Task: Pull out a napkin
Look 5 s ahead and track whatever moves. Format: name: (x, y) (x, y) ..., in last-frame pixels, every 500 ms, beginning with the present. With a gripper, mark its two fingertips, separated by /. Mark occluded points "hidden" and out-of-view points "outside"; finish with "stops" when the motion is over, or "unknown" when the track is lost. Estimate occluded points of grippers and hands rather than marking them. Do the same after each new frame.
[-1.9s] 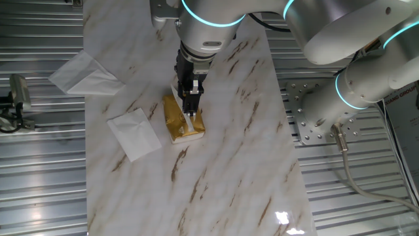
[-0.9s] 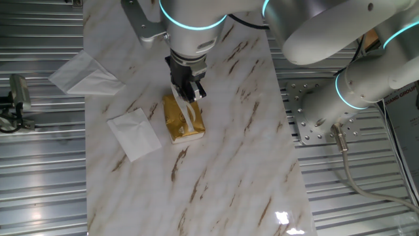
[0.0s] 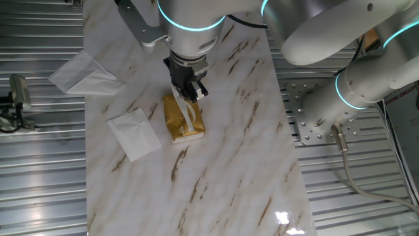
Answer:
gripper: (184, 95)/(184, 95) (184, 95)/(184, 95) (184, 95)/(184, 95) (183, 96)/(183, 96) (184, 96)/(184, 96) (183, 97)/(183, 97) (184, 97)/(184, 97) (185, 98)/(183, 97) (194, 106)/(176, 97) (193, 111)/(172, 101) (193, 113)/(172, 103)

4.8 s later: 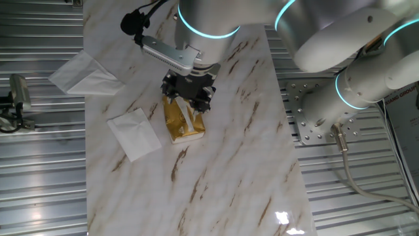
white paper napkin: (183, 109) (183, 109) (183, 109) (183, 111) (182, 112) (183, 111) (184, 110) (185, 108) (187, 105) (188, 103) (189, 102)
gripper: (194, 112)/(173, 102) (193, 114)/(172, 104) (192, 116)/(172, 105) (187, 114)/(177, 108) (182, 111)/(182, 111) (182, 109)/(182, 109) (184, 105)/(184, 105) (189, 101)/(189, 101) (193, 96)/(193, 96) (193, 94)/(193, 94) (195, 90)/(195, 90)

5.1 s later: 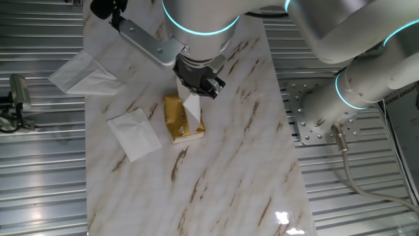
white paper napkin: (190, 102) (188, 104) (187, 107) (183, 112) (177, 116) (171, 120) (165, 125) (154, 133) (153, 135) (150, 136) (147, 141)
gripper: (195, 91)/(195, 91) (192, 91)/(192, 91) (190, 95)/(190, 95) (185, 103)/(185, 103) (182, 106)/(182, 106) (175, 113)/(175, 113) (167, 119)/(167, 119) (157, 126)/(157, 126) (155, 128)/(155, 128) (152, 131)/(152, 131) (150, 135)/(150, 135)

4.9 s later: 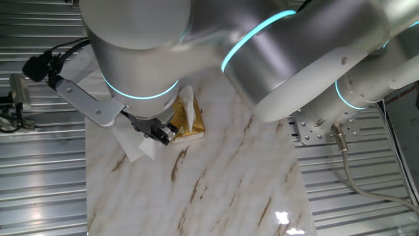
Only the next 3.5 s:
white paper napkin: (147, 140) (148, 146) (147, 147) (147, 148) (149, 151) (151, 155) stops
gripper: (150, 133)/(150, 133) (152, 139)/(152, 139) (152, 139)/(152, 139) (152, 140)/(152, 140) (152, 142)/(151, 141) (157, 145)/(147, 137) (155, 143)/(151, 139) (152, 141)/(152, 141)

